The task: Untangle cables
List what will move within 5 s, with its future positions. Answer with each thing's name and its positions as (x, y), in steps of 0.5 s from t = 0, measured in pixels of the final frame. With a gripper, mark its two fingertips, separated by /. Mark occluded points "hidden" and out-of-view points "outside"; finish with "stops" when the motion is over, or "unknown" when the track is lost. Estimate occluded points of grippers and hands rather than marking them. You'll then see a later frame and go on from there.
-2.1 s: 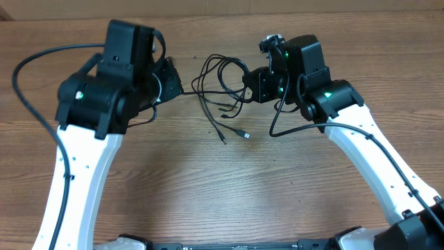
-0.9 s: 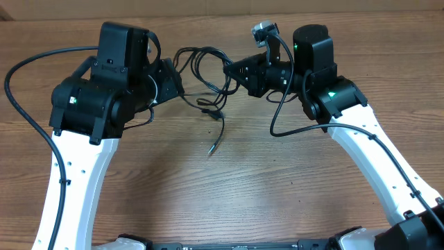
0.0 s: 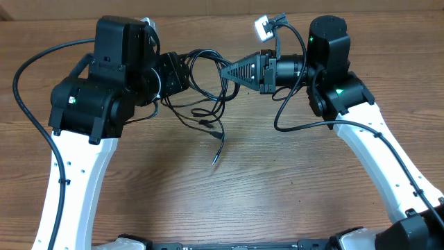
black cable with silver USB plug: (205, 82) (207, 82) (213, 80) (212, 80) (213, 80) (214, 81) (214, 81) (214, 81) (206, 83) (193, 86) (192, 91)
thin black cable: (205, 104) (205, 104) (208, 103) (209, 103) (211, 102) (211, 104) (214, 104) (214, 103) (203, 105) (189, 109) (185, 111)
robot's left gripper: (174, 76)/(191, 70) (184, 76)/(196, 72) (178, 79)/(214, 67) (163, 82)/(199, 67) (175, 78)/(210, 69) (184, 76)/(211, 72) (197, 76)/(212, 74) (206, 76)/(206, 76) (192, 75)/(192, 75) (177, 75)/(177, 75) (178, 79)/(178, 79)
robot's right gripper: (223, 74)/(223, 74) (224, 73)/(224, 73) (228, 71)/(228, 71) (229, 72)/(229, 72) (229, 72)/(229, 72) (229, 74)/(229, 74) (229, 75)/(229, 75) (229, 75)/(229, 75) (237, 82)/(237, 82) (254, 92)/(254, 92) (251, 91)/(254, 89)

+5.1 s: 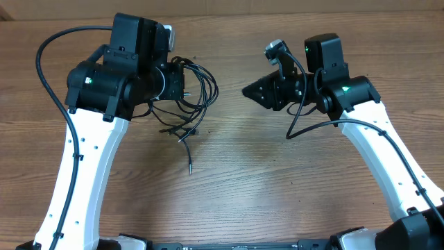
black cable with silver USB plug: (193, 92) (200, 93) (208, 94) (215, 95) (211, 92) (209, 92) (205, 101) (190, 104) (190, 106) (219, 103) (222, 97)
thin black cable: (185, 112) (193, 113) (202, 114) (210, 115) (206, 115) (203, 115) (203, 121) (187, 122) (186, 123) (212, 120) (213, 115)
robot's left gripper: (178, 80)/(178, 80) (190, 79)/(190, 79) (204, 82)/(204, 82) (205, 79)/(206, 79) (185, 73)/(186, 73) (177, 73)/(177, 73) (165, 88)/(165, 88) (154, 83)/(154, 83) (181, 81)/(181, 81) (206, 86)/(206, 86) (213, 76)/(213, 76)
robot's right gripper: (245, 92)/(252, 88) (229, 102)/(243, 79) (233, 94)/(238, 83) (236, 89)/(236, 89) (239, 104)/(239, 104) (241, 112)/(241, 112) (241, 123)/(241, 123) (236, 127)/(252, 111) (231, 109)/(246, 87) (230, 103)/(244, 81) (235, 104)/(243, 93)

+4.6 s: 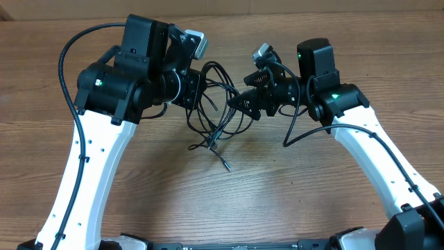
black cable with silver USB plug: (220, 103) (223, 96) (221, 106) (216, 110) (210, 119) (208, 120) (193, 124) (173, 128) (197, 107) (220, 100) (235, 102)
thin black cable: (212, 120) (214, 113) (216, 119) (212, 119) (208, 130) (208, 132) (193, 134) (173, 138) (195, 115) (216, 107) (231, 109)
robot's left gripper: (207, 85)/(207, 85) (214, 76)/(215, 76) (200, 69)/(200, 69) (171, 74)/(171, 74) (147, 95)/(147, 95) (138, 110)/(138, 110) (127, 115)/(127, 115) (125, 101)/(125, 101) (176, 69)/(176, 69) (217, 69)/(218, 69) (231, 69)/(231, 69)
robot's right gripper: (231, 102)/(244, 82) (237, 103)/(241, 96) (245, 119)/(245, 119) (249, 125)/(249, 125) (250, 130)/(250, 130) (253, 129)/(253, 129) (265, 131)/(265, 131) (252, 116)/(282, 116) (237, 108)/(262, 102) (238, 114)/(259, 96) (242, 119)/(258, 105)

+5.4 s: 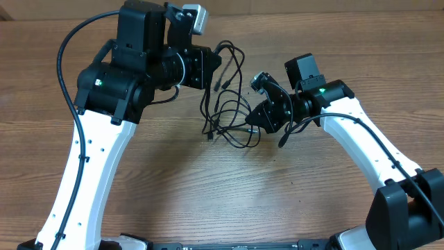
black cable with silver USB plug: (228, 101) (220, 109) (216, 112) (204, 113) (190, 113) (179, 114) (177, 112) (175, 111) (173, 109) (170, 108) (167, 105)
thin black cable: (225, 107) (219, 115) (215, 117) (210, 119) (205, 121) (201, 124) (198, 125) (195, 126) (193, 126) (192, 125) (188, 124)
robot's left gripper: (221, 60)/(221, 60) (192, 57)/(192, 57) (139, 79)/(139, 79) (119, 81)/(119, 81) (107, 86)/(108, 85) (111, 84)/(111, 83) (138, 62)/(152, 51) (131, 77)/(169, 59) (132, 91)/(165, 76) (120, 103)/(150, 87) (109, 104)/(135, 86)
robot's right gripper: (248, 120)/(249, 120) (250, 127)/(250, 127) (261, 115)/(261, 115) (279, 106)/(279, 106) (293, 104)/(293, 104) (284, 100)/(306, 112) stops

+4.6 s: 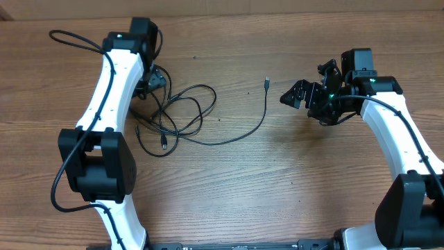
black cable with silver USB plug: (170, 108) (166, 105) (164, 103) (164, 103) (164, 103) (165, 104) (163, 100) (160, 91) (157, 85) stops
thin black cable: (191, 125) (188, 124) (186, 123) (186, 123) (186, 123) (186, 124) (185, 119) (183, 109) (182, 101) stops
robot's left gripper: (117, 103)/(146, 87) (107, 105)/(133, 87) (94, 104)/(118, 83) (100, 112)/(123, 93) (103, 110)/(123, 93) (115, 105)/(115, 105) (111, 91)/(112, 91) (112, 52)/(113, 51) (106, 59)/(132, 41) (110, 81)/(135, 67) (122, 109)/(143, 97)

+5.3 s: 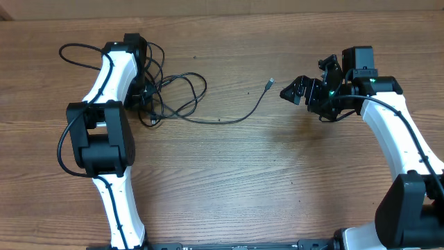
black cable with silver USB plug: (157, 85) (153, 80) (142, 63) (151, 66) (163, 70) (187, 74) (203, 80) (219, 86) (223, 77) (250, 66) (305, 73)
thin black cable: (182, 101) (178, 97) (170, 87) (172, 98) (173, 101) (176, 105) (180, 108) (182, 109) (182, 109) (186, 110) (203, 115)
robot's left gripper: (135, 108)/(136, 107) (125, 71)/(125, 71) (108, 4)/(108, 4) outside (146, 5)/(146, 4) (191, 14)/(191, 14) (216, 22)/(216, 22) (243, 34)/(243, 34) (210, 39)/(254, 24) (188, 35)/(231, 19) (183, 42)/(226, 26)
robot's right gripper: (283, 96)/(307, 106) (283, 97)/(307, 107) (283, 97)/(308, 106) (283, 66)/(307, 69) (280, 53)/(295, 37) (249, 72)/(258, 46) (224, 88)/(229, 54) (227, 66)/(229, 60) (231, 52)/(231, 52) (334, 10)/(334, 10) (428, 3)/(428, 3)

